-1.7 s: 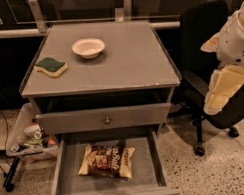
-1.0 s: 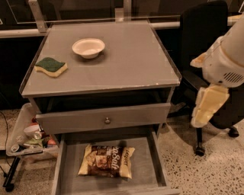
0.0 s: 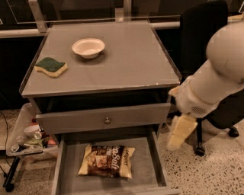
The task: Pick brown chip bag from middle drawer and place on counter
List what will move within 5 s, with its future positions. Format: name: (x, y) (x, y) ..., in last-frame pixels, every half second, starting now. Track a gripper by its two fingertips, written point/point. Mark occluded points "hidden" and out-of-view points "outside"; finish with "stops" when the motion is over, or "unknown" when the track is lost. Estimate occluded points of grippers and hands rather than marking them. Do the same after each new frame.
robot gripper: (172, 147)/(169, 93) (156, 155)/(157, 102) (144, 159)/(147, 109) (130, 164)/(136, 118) (120, 168)/(127, 126) (115, 171)/(123, 132) (113, 175)/(120, 136) (111, 177)/(118, 139) (109, 178)/(117, 142) (104, 176)/(111, 142) (103, 176)/(110, 143)

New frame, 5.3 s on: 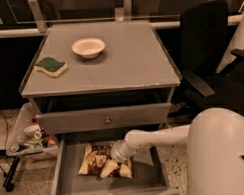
brown chip bag: (106, 161) (106, 161) (106, 163) (106, 162) (106, 162) (114, 158) (126, 153) (136, 152) (137, 152) (141, 149) (145, 142)
robot gripper: (103, 177)/(111, 144) (103, 178)/(111, 146) (103, 172)/(109, 149) (103, 170)/(108, 152) (103, 168)/(107, 153) (110, 161)/(114, 149) (122, 156)/(127, 143) (131, 155)/(136, 141) (132, 155)/(137, 140) (135, 152)/(140, 137) (137, 146)/(142, 130)

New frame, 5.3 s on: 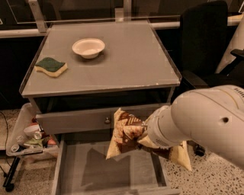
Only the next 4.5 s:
brown chip bag: (148, 138) (150, 117) (152, 95) (153, 78) (151, 69) (150, 59) (148, 55) stops
robot gripper: (139, 142)/(144, 125) (141, 121)/(147, 103) (144, 99)/(151, 81) (145, 82)/(153, 65) (145, 73)/(152, 57) (144, 63)/(151, 50) (143, 60)/(149, 47) (143, 60)/(149, 47) (143, 60)/(149, 47) (142, 68)/(152, 43)

